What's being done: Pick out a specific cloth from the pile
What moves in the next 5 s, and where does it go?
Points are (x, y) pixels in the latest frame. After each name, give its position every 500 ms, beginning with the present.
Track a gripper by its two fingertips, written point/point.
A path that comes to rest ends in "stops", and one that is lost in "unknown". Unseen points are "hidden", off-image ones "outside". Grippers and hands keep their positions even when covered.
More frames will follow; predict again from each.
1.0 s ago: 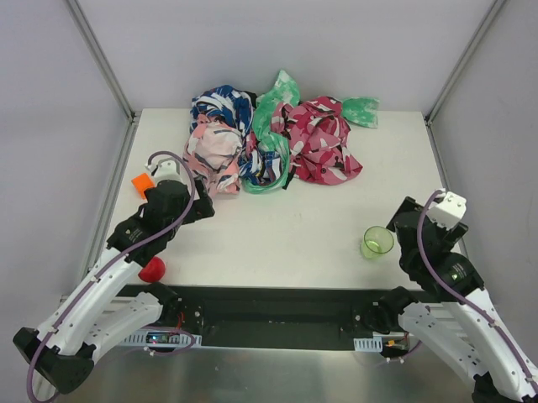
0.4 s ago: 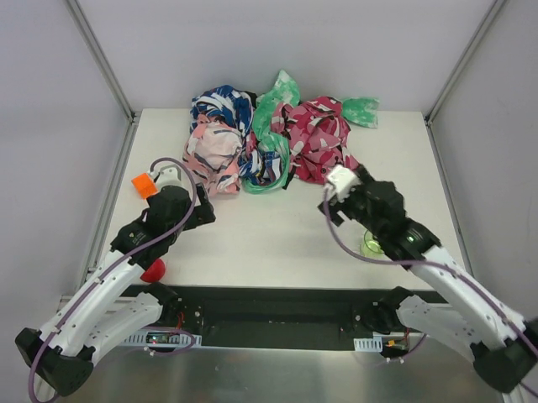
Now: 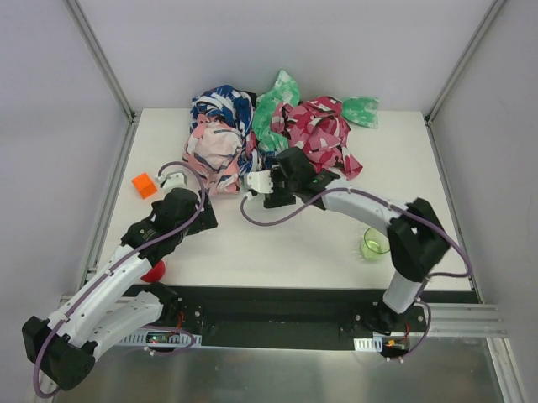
black cloth: (252, 134) (252, 134) (252, 134) (253, 139) (256, 137) (256, 137) (258, 137) (256, 131) (271, 133) (282, 209) (266, 187)
light pink patterned cloth: (214, 156) (212, 152) (205, 145) (194, 144) (196, 153) (198, 155) (198, 155) (202, 155) (199, 157) (195, 159) (193, 159)
blue patterned cloth: (235, 130) (229, 119) (229, 110) (230, 100) (240, 91) (242, 89) (244, 90) (248, 91) (250, 96) (256, 97) (258, 100)
green tie-dye cloth: (290, 126) (291, 120) (292, 116) (296, 108) (305, 103) (307, 102) (308, 103) (310, 103) (313, 104) (309, 111) (305, 114)
magenta camouflage cloth: (318, 141) (318, 140) (318, 139) (321, 140) (324, 142) (324, 143) (325, 143) (327, 144) (329, 144) (335, 150) (337, 150)
left gripper: (206, 193)/(216, 225) (205, 193)/(215, 225) (204, 193)/(214, 225) (219, 179)/(228, 210) (261, 142)/(264, 170) (270, 128)/(275, 149) (261, 128)/(264, 142) (251, 120)/(253, 126) (282, 83)/(280, 88) (277, 130)/(275, 135) (273, 141)/(271, 146)
right gripper: (264, 200)/(271, 170) (238, 173)/(242, 156) (233, 152)/(237, 141) (257, 107)/(261, 102) (291, 90)/(294, 84) (300, 88)/(302, 82) (302, 90)/(304, 84) (305, 89)/(308, 83) (307, 90)/(309, 84) (312, 113)/(311, 87) (336, 133)/(340, 111)

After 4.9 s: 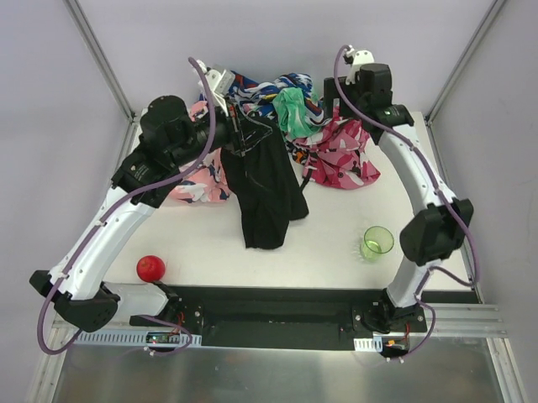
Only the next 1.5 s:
black cloth: (265, 181) (270, 207) (274, 234) (272, 238)
left gripper: (272, 128)/(270, 133) (279, 183)/(277, 188) (272, 205)/(268, 209) (282, 217)/(266, 218)
right gripper: (328, 116)/(328, 86) (362, 188)/(378, 193) (370, 221)/(387, 233) (371, 228)/(388, 240)

